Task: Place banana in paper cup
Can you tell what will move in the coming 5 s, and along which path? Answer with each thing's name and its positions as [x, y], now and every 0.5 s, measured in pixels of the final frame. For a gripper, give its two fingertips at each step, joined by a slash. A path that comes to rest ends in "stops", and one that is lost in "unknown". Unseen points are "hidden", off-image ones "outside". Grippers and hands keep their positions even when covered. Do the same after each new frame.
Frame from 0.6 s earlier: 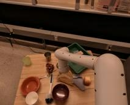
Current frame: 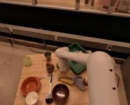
yellow banana: [66, 82] [68, 85] [70, 88] [68, 84] [63, 77] [55, 78] [49, 79] [46, 82] [43, 85] [39, 88] [37, 91]
grey cloth: [80, 83] [81, 83] [82, 83] stops
robot's right gripper: [73, 80]/[60, 81] [71, 82]/[65, 82] [69, 81]/[68, 81] [68, 77]/[67, 77] [60, 72]/[59, 72] [52, 70]/[51, 70] [47, 71]/[47, 71] [45, 74]/[44, 74] [40, 78]/[39, 78] [38, 79]/[37, 79] [37, 81]/[35, 81]

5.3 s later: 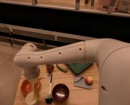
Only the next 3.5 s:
yellow banana: [36, 92] [34, 93] [32, 94] [32, 93] [33, 94] [34, 95] [36, 91] [38, 85]
white paper cup: [32, 99] [32, 99] [32, 99] [32, 99] [31, 99] [32, 100] [35, 97] [41, 95]
robot's right gripper: [36, 83]/[35, 83] [32, 86]/[31, 86] [29, 86]/[27, 86] [31, 85]/[30, 85] [31, 85]/[30, 85] [35, 86]/[28, 87] [41, 85]/[25, 87] [43, 85]/[23, 88]

